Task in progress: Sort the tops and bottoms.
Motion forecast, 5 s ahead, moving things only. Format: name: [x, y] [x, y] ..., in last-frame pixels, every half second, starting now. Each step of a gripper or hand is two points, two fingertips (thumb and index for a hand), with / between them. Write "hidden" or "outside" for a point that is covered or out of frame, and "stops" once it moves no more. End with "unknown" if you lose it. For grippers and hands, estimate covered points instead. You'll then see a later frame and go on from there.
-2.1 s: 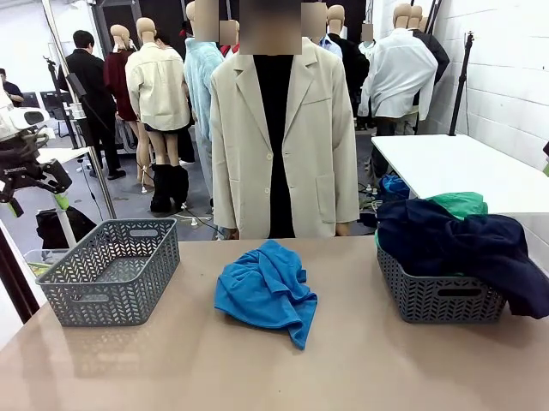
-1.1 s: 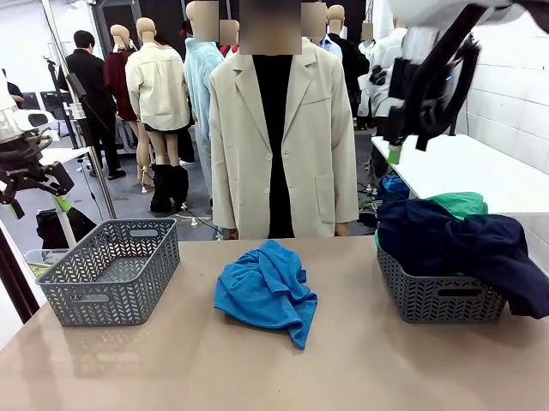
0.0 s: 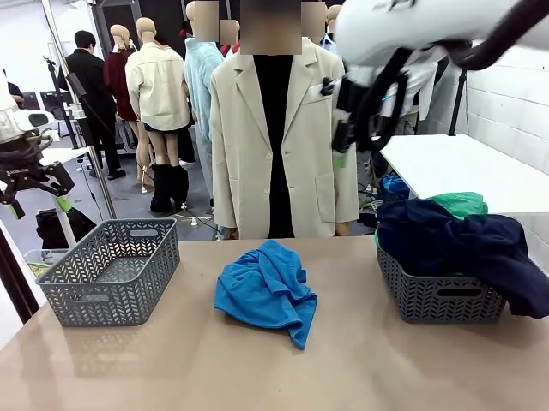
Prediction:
blue garment: [267, 289] [267, 289] [267, 289] [267, 289] [262, 299] [258, 308] [259, 308] [259, 307] [268, 279] [292, 218] [275, 202]
left gripper: [21, 218]/[69, 212] [21, 218]/[69, 212] [0, 213]/[49, 205] outside outside outside outside outside outside outside outside
right gripper: [339, 167]/[360, 153] [283, 211]/[305, 200] [283, 202]/[305, 193] [277, 246]/[298, 238] [267, 265]/[287, 256] [256, 285]/[276, 275] [262, 285]/[267, 280] [263, 278]/[268, 274] [273, 233]/[278, 229] [275, 164]/[280, 161] [268, 109]/[273, 107]

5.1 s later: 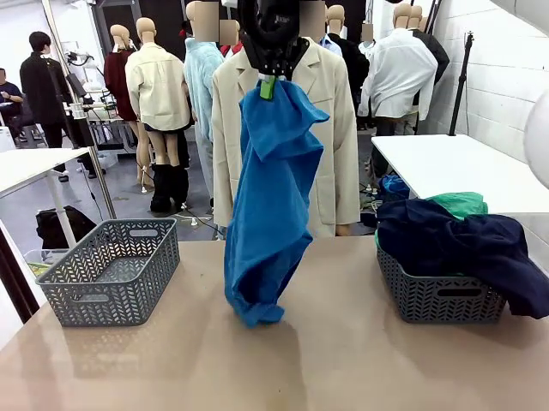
blue garment: [272, 199] [272, 199] [272, 200] [272, 200] [272, 200] [262, 194] [214, 161] [166, 128] [159, 131] [160, 133] [144, 130]
hand on the left: outside outside [140, 181]/[129, 184] [124, 176]/[110, 182] [125, 179]/[111, 188] [125, 178]/[112, 187] outside outside outside outside outside
hand on the right: [338, 236]/[343, 243] [338, 236]/[343, 242] [337, 235]/[342, 241] [325, 234]/[329, 240] [320, 236]/[326, 242] [320, 237]/[325, 243] [326, 237]/[332, 243] [332, 236]/[338, 242] stops

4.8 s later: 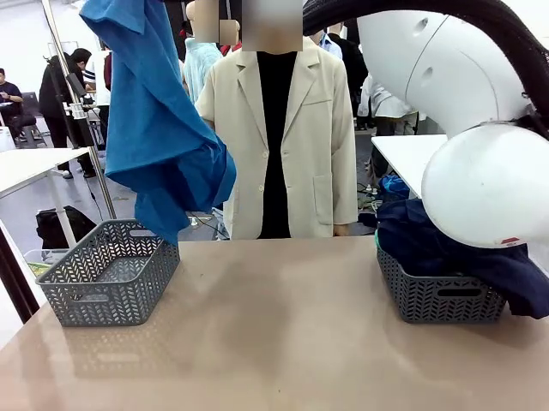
blue garment: [160, 124] [119, 139] [107, 145] [105, 149] [107, 158] [109, 166] [114, 181] [125, 205] [136, 229] [139, 241] [139, 242]
right gripper: outside outside outside [79, 5]/[81, 11] [81, 18]/[82, 24] [82, 31]/[83, 37] [88, 58]/[89, 64] [102, 105]/[103, 112] [115, 153]/[117, 159] [118, 179]/[121, 185] [118, 184]/[121, 189]

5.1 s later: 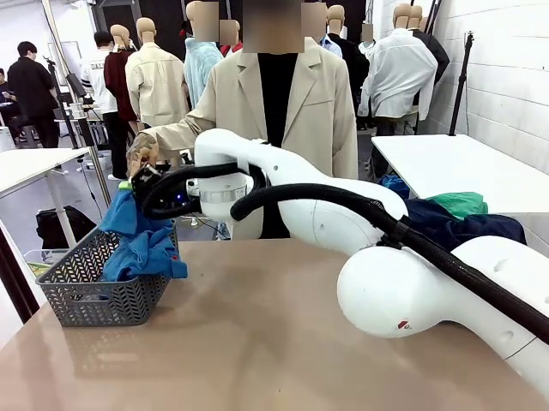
blue garment: [139, 242] [140, 255] [143, 261] [145, 264] [143, 262] stops
right gripper: [118, 184]/[121, 189] [115, 221]/[118, 226] [106, 245]/[124, 244] [94, 267]/[132, 258] [80, 264]/[128, 256] [83, 246]/[136, 239] [93, 235]/[148, 229] [115, 214]/[169, 205] [137, 192]/[190, 181] [171, 174]/[223, 160] [223, 161]/[275, 143]

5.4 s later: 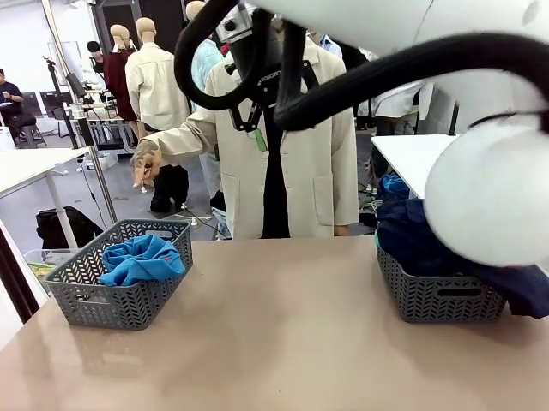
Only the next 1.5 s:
right gripper: [264, 151]/[317, 129] [277, 163]/[327, 149] [290, 176]/[337, 170] [300, 186]/[346, 186]

